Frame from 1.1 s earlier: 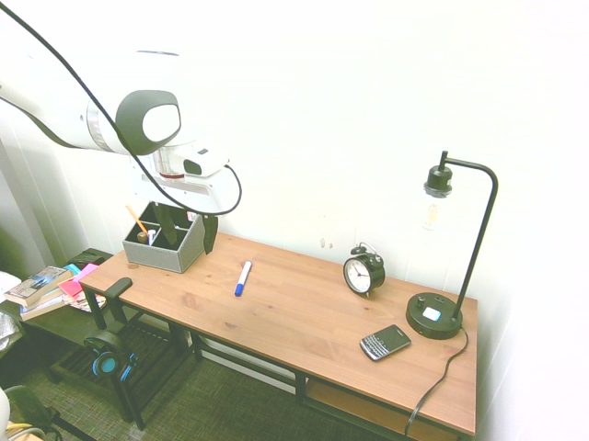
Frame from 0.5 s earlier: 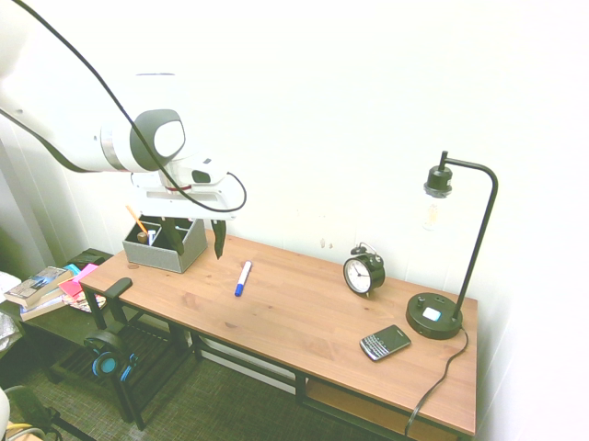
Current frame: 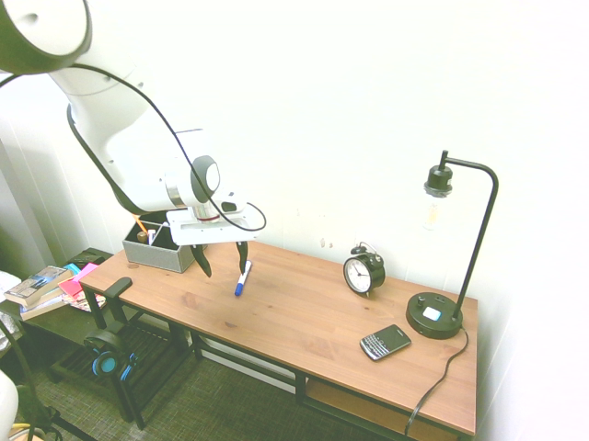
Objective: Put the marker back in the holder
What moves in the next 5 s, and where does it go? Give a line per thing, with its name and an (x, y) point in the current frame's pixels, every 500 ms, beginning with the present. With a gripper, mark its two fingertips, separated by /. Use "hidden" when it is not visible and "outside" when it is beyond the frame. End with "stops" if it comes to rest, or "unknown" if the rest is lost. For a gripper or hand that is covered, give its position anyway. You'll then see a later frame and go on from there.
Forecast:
white marker with blue cap: (243, 278) (243, 278) (242, 278) (242, 278) (242, 277) (195, 237) (151, 233) (148, 236) (154, 240) (156, 241) (157, 244)
gripper: (243, 270)/(212, 271) (252, 276)/(223, 276) (250, 278)/(223, 277) (245, 280)/(228, 279) (242, 279)/(239, 278) (189, 234)/(187, 233) (151, 231)/(149, 230) (146, 236)/(145, 234) (153, 239)/(151, 238) (156, 237)/(154, 235) (179, 222)/(168, 215)

